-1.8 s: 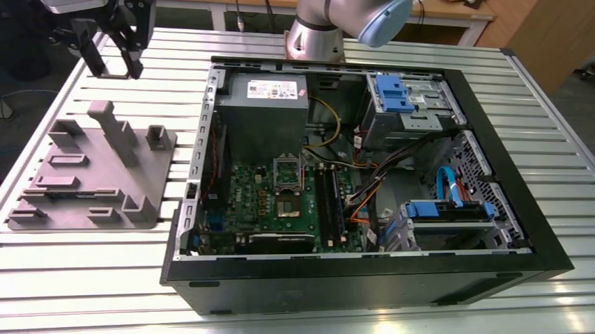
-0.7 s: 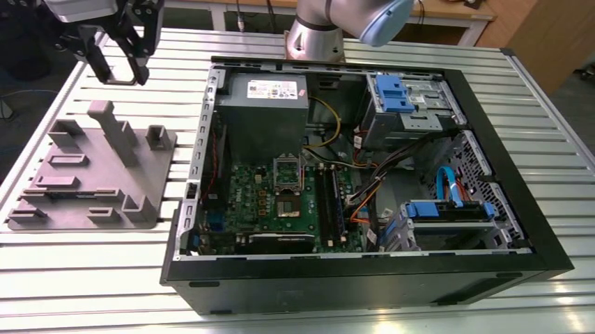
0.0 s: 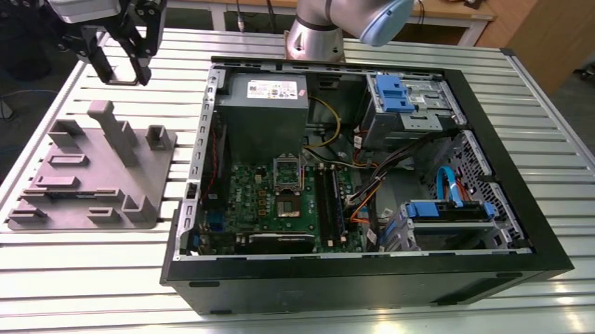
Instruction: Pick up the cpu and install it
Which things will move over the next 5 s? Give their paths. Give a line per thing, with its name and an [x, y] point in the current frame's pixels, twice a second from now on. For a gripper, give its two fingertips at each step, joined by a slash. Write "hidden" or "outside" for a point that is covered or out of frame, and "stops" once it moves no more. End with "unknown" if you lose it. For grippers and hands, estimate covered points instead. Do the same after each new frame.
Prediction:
square silver CPU chip: [124, 75] [127, 75] [130, 75] [133, 76] [138, 76] [144, 76] [150, 76] [156, 76] [162, 77] [168, 77] [173, 77]
gripper: [146, 89]/[115, 88] [148, 89]/[117, 88] [151, 89]/[120, 88] [155, 89]/[123, 88] [159, 89]/[128, 88] [165, 89]/[134, 88] [174, 89]/[143, 88] [182, 89]/[151, 89] [190, 90]/[160, 89] stops

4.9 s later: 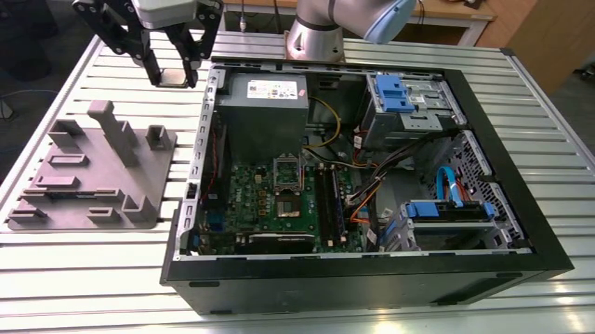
square silver CPU chip: [173, 77] [174, 77] [175, 77] [176, 77] [177, 77] [179, 77] [181, 77] [183, 77] [184, 78] stops
gripper: [193, 90]/[162, 89] [193, 90]/[163, 89] [195, 90]/[164, 89] [196, 90]/[165, 89] [197, 90]/[166, 89] [198, 90]/[168, 89] [200, 90]/[169, 89] [202, 90]/[171, 89] [203, 90]/[173, 89] stops

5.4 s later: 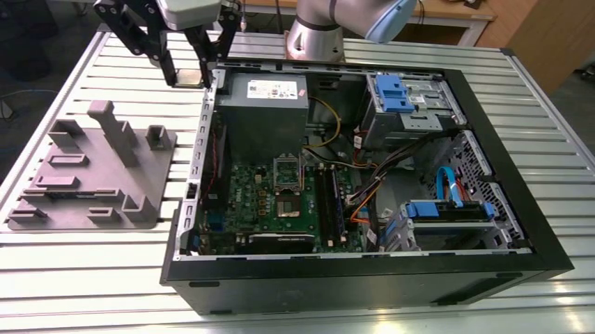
square silver CPU chip: [190, 78] [193, 78] [195, 79] [196, 80] [198, 82] [205, 82] [212, 83] [219, 83] [223, 83] [228, 83] [232, 83]
gripper: [208, 90]/[178, 89] [212, 90]/[181, 89] [215, 90]/[184, 89] [215, 92]/[185, 91] [217, 93]/[186, 93] [223, 93]/[193, 93] [231, 93]/[200, 93] [237, 93]/[207, 93] [242, 93]/[211, 93] [246, 93]/[216, 93] [250, 94]/[220, 93]

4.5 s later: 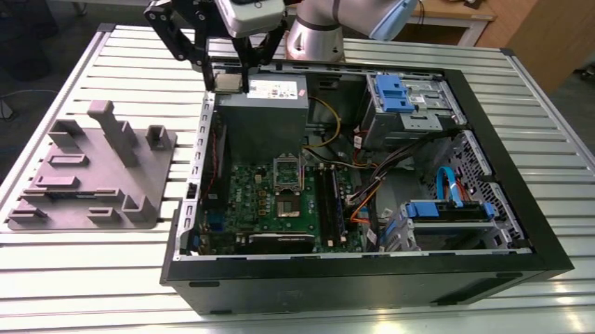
square silver CPU chip: [228, 83] [232, 83] [236, 83] [240, 83] [244, 83] [248, 83] [252, 84] [254, 87] [258, 89] [267, 90] [281, 91]
gripper: [246, 93]/[216, 93] [250, 94]/[220, 93] [254, 94]/[224, 93] [257, 94]/[227, 93] [261, 94]/[231, 93] [265, 94]/[235, 93] [269, 94]/[239, 93] [271, 95]/[241, 94] [273, 100]/[242, 100] [286, 100]/[255, 100] [298, 101]/[268, 100]

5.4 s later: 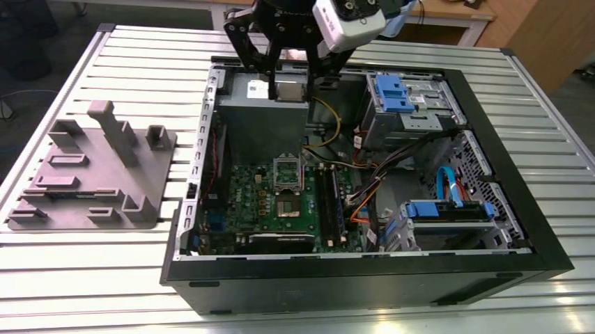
gripper: [305, 101]/[275, 100] [309, 101]/[279, 100] [310, 101]/[280, 100] [310, 101]/[280, 100] [310, 102]/[280, 101] [311, 103]/[281, 102] [317, 103]/[286, 102] stops

